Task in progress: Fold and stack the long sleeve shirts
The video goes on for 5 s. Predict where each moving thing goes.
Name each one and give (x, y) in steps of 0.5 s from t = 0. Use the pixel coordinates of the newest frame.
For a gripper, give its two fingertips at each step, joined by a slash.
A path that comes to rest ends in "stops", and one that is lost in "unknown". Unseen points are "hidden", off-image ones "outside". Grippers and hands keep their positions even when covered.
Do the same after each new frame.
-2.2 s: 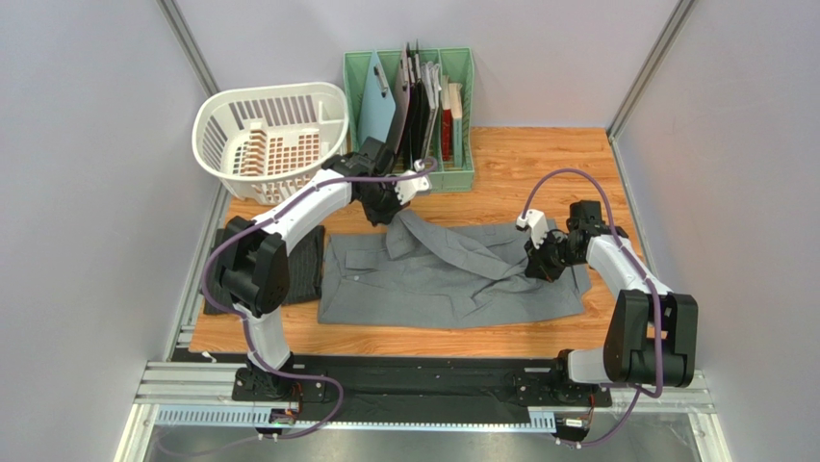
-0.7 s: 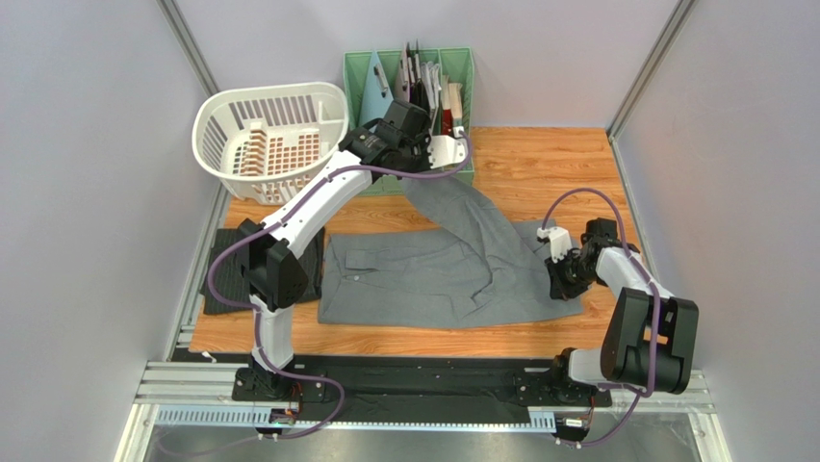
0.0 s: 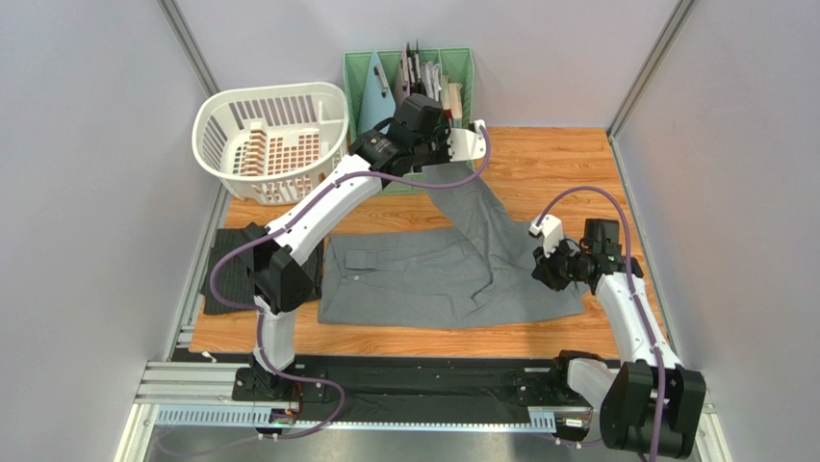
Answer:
robot's left gripper: (438, 144)/(438, 144) (470, 205)/(470, 205) (482, 228)/(482, 228) (475, 229)/(475, 229) (477, 250)/(477, 250) (483, 248)/(483, 248) (454, 195)/(455, 233) (462, 206)/(463, 240) (480, 222)/(480, 222) (481, 175)/(481, 175) (479, 172)/(479, 172)
robot's right gripper: (533, 275)/(535, 273) (518, 248)/(542, 224) (486, 248)/(501, 215) (485, 243)/(496, 212) (490, 260)/(504, 220) (484, 267)/(488, 235) (488, 247)/(488, 247) (489, 226)/(489, 226) (491, 225)/(493, 222) (540, 242)/(562, 233) (539, 268)/(550, 265)

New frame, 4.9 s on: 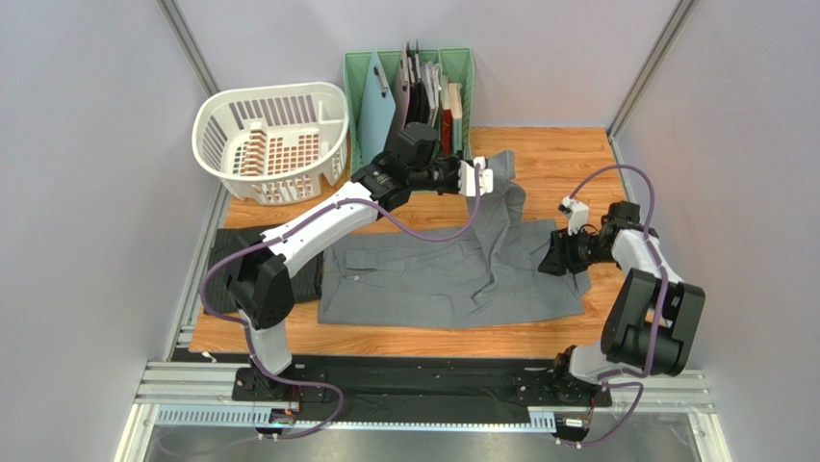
robot's left gripper: (479, 172)/(479, 172) (480, 171)/(480, 171) (478, 170)/(478, 170) (467, 169)/(467, 169) (497, 177)/(497, 177) (498, 180)/(498, 180) (464, 155)/(464, 155) (462, 188)/(462, 188) (416, 236)/(416, 237) (369, 235)/(364, 258) (389, 249)/(392, 263)
robot's right gripper: (539, 268)/(550, 265) (535, 255)/(546, 250) (539, 263)/(540, 263) (553, 269)/(553, 269) (554, 269)/(554, 269) (553, 272)/(553, 272) (554, 271)/(554, 271) (559, 270)/(564, 268) (563, 295)/(564, 295) (564, 285)/(566, 285) (533, 265)/(537, 262)

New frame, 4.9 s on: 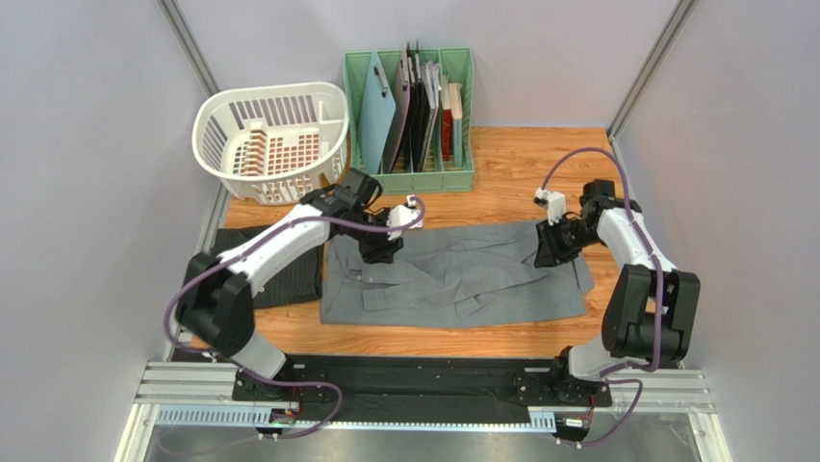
grey long sleeve shirt: (454, 274) (454, 274) (469, 266) (484, 257) (493, 252) (490, 253) (489, 253) (489, 252) (492, 250) (494, 251) (506, 246)
robot's left gripper: (390, 246)/(392, 262) (383, 266)/(385, 273) (370, 270)/(370, 270) (370, 225)/(376, 256) (414, 233)/(417, 253) (435, 256)/(442, 271) (443, 269)/(444, 270) (432, 266)/(432, 267) (411, 256)/(415, 265) (407, 274)/(407, 275) (443, 305)/(445, 311)
robot's right gripper: (536, 265)/(540, 263) (532, 271)/(535, 270) (534, 274)/(537, 273) (563, 227)/(566, 226) (517, 206)/(521, 204) (504, 233)/(506, 232) (504, 232)/(506, 232) (504, 231)/(506, 231) (519, 201)/(526, 199) (529, 240)/(532, 239) (536, 211)/(544, 208)

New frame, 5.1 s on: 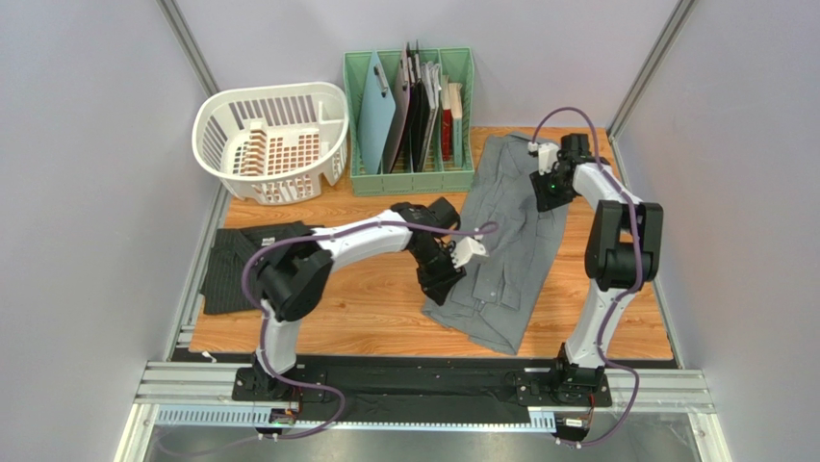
grey long sleeve shirt: (509, 244) (508, 240) (509, 230) (512, 227) (515, 224) (515, 221) (517, 216) (518, 210) (516, 225) (515, 239) (513, 243)
robot's left gripper: (441, 295)/(443, 304) (435, 289)/(436, 297) (456, 286)/(458, 291) (458, 231)/(456, 269) (458, 281)/(444, 312) (470, 291)/(456, 314) (462, 303)/(462, 303) (472, 283)/(472, 283) (470, 303)/(470, 303) (462, 307)/(462, 307) (478, 252)/(478, 252)
robot's right gripper: (540, 210)/(548, 207) (528, 259)/(534, 256) (534, 235)/(540, 233) (551, 209)/(582, 185) (525, 337)/(525, 305) (532, 335)/(530, 315) (532, 315)/(532, 315) (542, 292)/(542, 292) (549, 312)/(549, 312) (544, 308)/(544, 308) (551, 283)/(551, 283)

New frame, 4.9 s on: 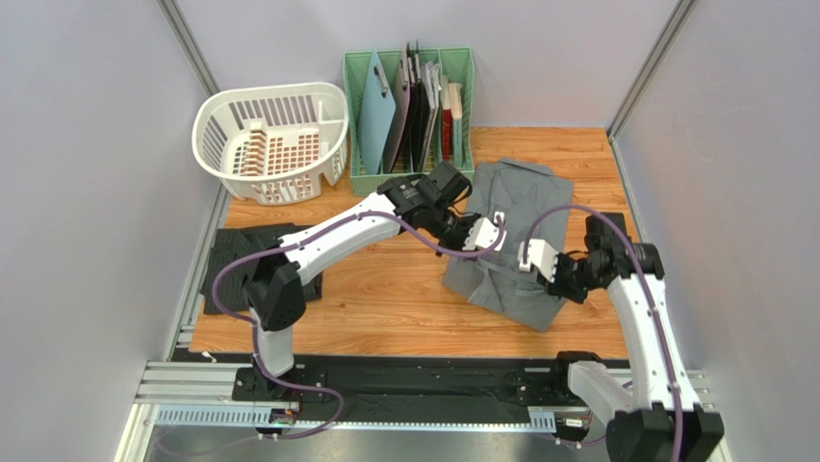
grey long sleeve shirt: (512, 246) (514, 233) (515, 224) (515, 218) (513, 227) (510, 237) stops
robot's left gripper: (476, 259)/(476, 259) (478, 225)/(478, 225) (485, 207)/(485, 207) (461, 193)/(464, 210) (425, 220)/(429, 236) (422, 244)/(425, 259) (420, 246)/(424, 261) (421, 246)/(425, 259) (420, 247)/(424, 260) (422, 247)/(426, 259) (466, 242)/(469, 253)
robot's right gripper: (549, 291)/(549, 291) (545, 250)/(545, 250) (547, 235)/(547, 235) (543, 244)/(543, 244) (520, 271)/(520, 269) (519, 252)/(528, 245) (495, 253)/(510, 252) (498, 258)/(500, 258) (509, 236)/(509, 236) (517, 241)/(517, 241) (505, 250)/(505, 250)

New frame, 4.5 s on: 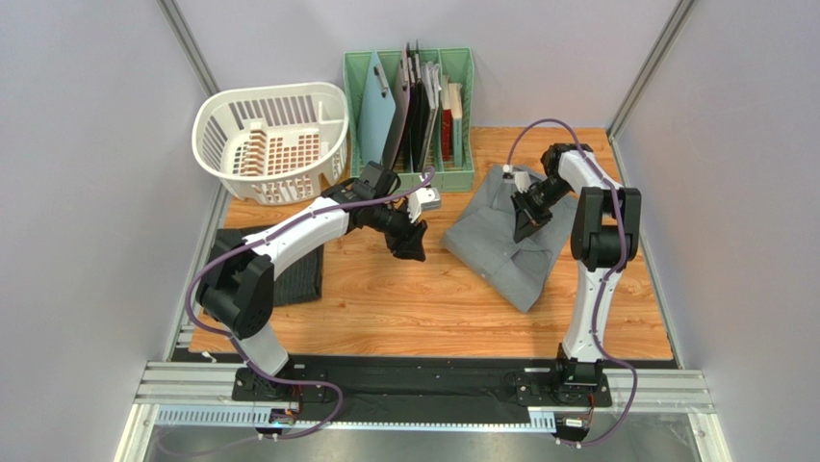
grey long sleeve shirt: (514, 233) (509, 237) (505, 241) (503, 242) (504, 246) (503, 246) (501, 257) (497, 257) (493, 257) (490, 257) (479, 279)
robot's left gripper: (422, 247)/(426, 259) (462, 242)/(465, 253) (455, 271)/(461, 273) (464, 278)/(469, 280) (494, 305)/(499, 306) (492, 303)/(497, 304) (439, 250)/(445, 252) (421, 271)/(427, 274) (421, 253)/(428, 256) (425, 276)/(430, 277) (418, 324)/(420, 325)
robot's right gripper: (518, 241)/(518, 241) (506, 250)/(506, 250) (501, 249)/(502, 249) (500, 251)/(500, 250) (499, 250)/(500, 250) (499, 249)/(499, 249) (504, 265)/(505, 264) (510, 268)/(510, 266) (492, 256)/(492, 254) (485, 258)/(485, 256) (479, 289)/(479, 287)

